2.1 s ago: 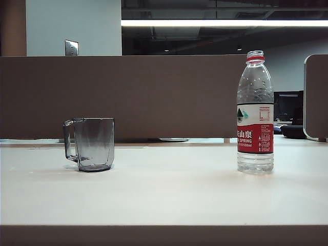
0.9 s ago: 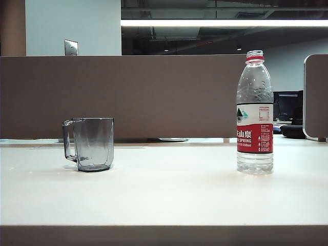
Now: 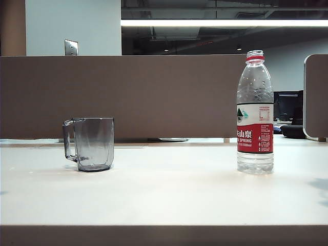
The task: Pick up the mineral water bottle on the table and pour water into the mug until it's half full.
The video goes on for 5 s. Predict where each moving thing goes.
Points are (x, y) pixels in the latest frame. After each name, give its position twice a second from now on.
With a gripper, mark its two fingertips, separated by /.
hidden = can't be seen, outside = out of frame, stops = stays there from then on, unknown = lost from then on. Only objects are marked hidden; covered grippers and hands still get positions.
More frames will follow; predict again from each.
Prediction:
clear water bottle with red label: (256, 113) (256, 113) (256, 113) (256, 113) (256, 113) (256, 113) (256, 113) (256, 110) (254, 99) (245, 62) (215, 56)
robot's right gripper: outside (287, 104)/(326, 103) (276, 115)/(317, 118) (251, 126)/(288, 130) (240, 129)/(275, 133) (239, 137)/(273, 141) (239, 137)/(273, 141) (241, 136)/(270, 140) (238, 122)/(264, 126) (231, 84)/(256, 90) (203, 65)/(225, 60)

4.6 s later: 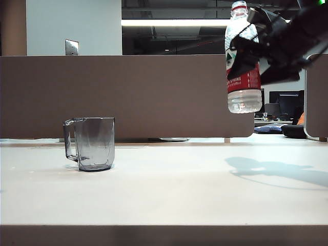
clear water bottle with red label: (242, 58) (209, 55) (179, 65) (157, 83) (156, 85) (155, 89) (154, 92) (155, 93) (157, 93) (158, 93) (160, 94)
robot's right gripper: (229, 77)/(254, 84) (201, 65)/(223, 60) (172, 85)/(188, 71) (175, 102)/(185, 83) (174, 104)/(179, 84) (174, 106)/(178, 86) (174, 106)/(176, 85) (177, 104)/(177, 83) (179, 104)/(178, 82) (180, 103)/(179, 82) (182, 104)/(180, 83)

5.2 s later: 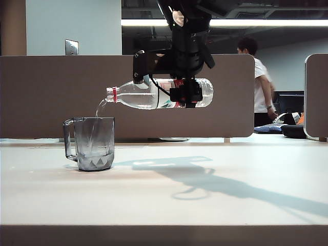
clear water bottle with red label: (160, 94) (160, 94) (160, 94) (162, 95) (156, 92) (162, 83) (182, 77) (208, 83) (210, 107) (211, 112) (213, 113)
robot's right gripper: (182, 104)/(180, 83) (182, 104)/(181, 83) (182, 104)/(181, 83) (182, 104)/(183, 83) (168, 114)/(179, 97) (156, 101)/(179, 97) (175, 93)/(199, 92) (200, 102)/(225, 106) (199, 128)/(223, 131) (199, 134)/(224, 136) (203, 147)/(233, 148)

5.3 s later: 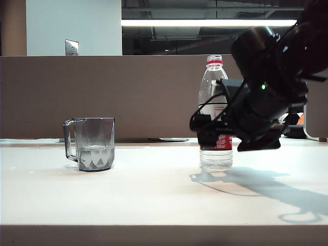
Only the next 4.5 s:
robot's left gripper: outside outside outside outside (1, 10)/(1, 10) (5, 86)/(5, 86) outside outside outside outside
robot's right gripper: (203, 150)/(239, 151) (209, 135)/(247, 136) (231, 86)/(255, 91) outside outside outside outside outside outside outside

